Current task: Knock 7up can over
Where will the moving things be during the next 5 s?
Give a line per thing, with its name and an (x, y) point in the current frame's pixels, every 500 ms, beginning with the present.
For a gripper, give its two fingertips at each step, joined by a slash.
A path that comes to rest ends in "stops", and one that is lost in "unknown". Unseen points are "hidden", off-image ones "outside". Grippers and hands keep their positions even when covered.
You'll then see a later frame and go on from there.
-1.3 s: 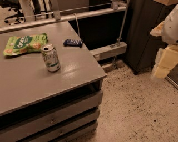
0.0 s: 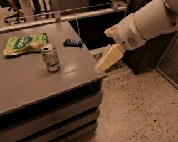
silver 7up can: (51, 58) (51, 58) (51, 58) (51, 58) (51, 58) (51, 58) (51, 58) (50, 55) (51, 52) (54, 47) (55, 43)
robot gripper with yellow fingers: (97, 70)/(105, 32) (73, 71)/(86, 33) (62, 73)/(77, 35) (56, 75)/(70, 39) (49, 77)/(63, 43) (48, 73)/(63, 42) (47, 69)/(63, 39) (46, 60)/(64, 33) (44, 49)/(64, 23) (44, 40)/(64, 16) (45, 39)/(66, 15)

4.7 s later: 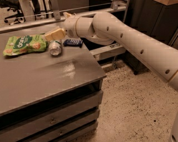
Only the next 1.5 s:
robot gripper with yellow fingers: (44, 37)/(64, 14) (47, 41)/(67, 17) (57, 48)/(75, 23) (65, 52)/(81, 26)

